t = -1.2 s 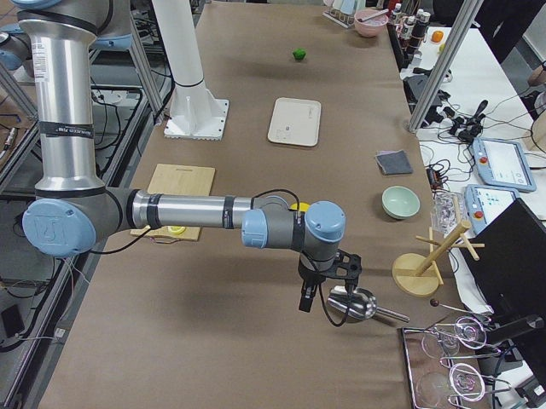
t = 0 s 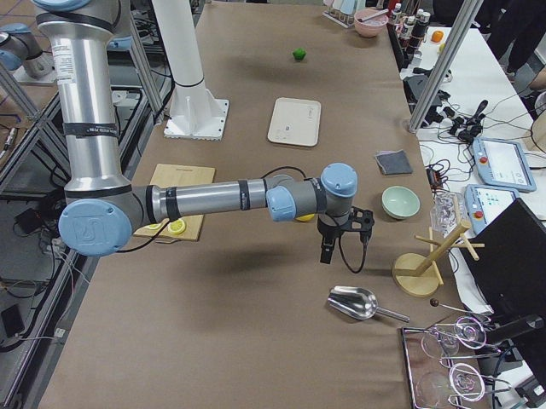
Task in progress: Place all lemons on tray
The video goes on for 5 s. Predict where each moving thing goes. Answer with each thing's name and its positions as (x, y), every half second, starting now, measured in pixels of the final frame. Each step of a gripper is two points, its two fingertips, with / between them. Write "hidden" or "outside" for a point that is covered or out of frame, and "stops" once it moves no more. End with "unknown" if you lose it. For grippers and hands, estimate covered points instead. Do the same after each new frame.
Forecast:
yellow lemon: (301, 211) (301, 211) (301, 211) (301, 211) (301, 211) (304, 202) (312, 174) (317, 148) (306, 128) (301, 122) (299, 129)
green lime: (299, 55) (299, 55) (299, 55) (299, 55) (299, 55) (299, 54) (299, 54) (299, 53) (303, 48) (313, 40) (325, 33)
left gripper: (325, 263)/(327, 256) (314, 234)/(318, 227) (305, 219)/(310, 212) (303, 218)/(307, 211) (301, 220)/(306, 211) (303, 211)/(307, 202) (312, 183)/(314, 174) (317, 156)/(318, 148) (307, 136)/(307, 128) (299, 129)/(300, 121) (296, 133)/(298, 126)
right gripper: outside (299, 30)/(299, 26) (303, 44)/(303, 40) (302, 51)/(302, 47) (298, 55)/(300, 51) (296, 58)/(298, 53) (295, 57)/(297, 52) (295, 56)/(298, 51) (300, 51)/(302, 46) (309, 43)/(312, 38) (322, 35)/(324, 31)

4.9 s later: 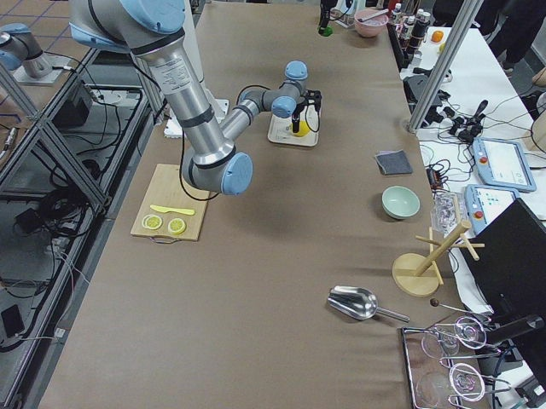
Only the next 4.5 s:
green lime: (325, 32) (325, 43) (320, 69) (314, 87) (308, 101) (306, 103) (304, 105) stops
left gripper: (295, 133)/(297, 126) (304, 133)/(304, 126) (322, 161)/(323, 154) (331, 212)/(331, 204) (334, 261)/(334, 252) (324, 277)/(325, 268) (314, 294)/(316, 285) (305, 307)/(309, 298) stops
right gripper: (322, 33)/(324, 29) (321, 46)/(324, 41) (317, 72)/(320, 67) (311, 91)/(314, 85) (306, 103)/(308, 97) (306, 91)/(308, 86) (307, 79)/(309, 74) (307, 69)/(309, 65) outside outside

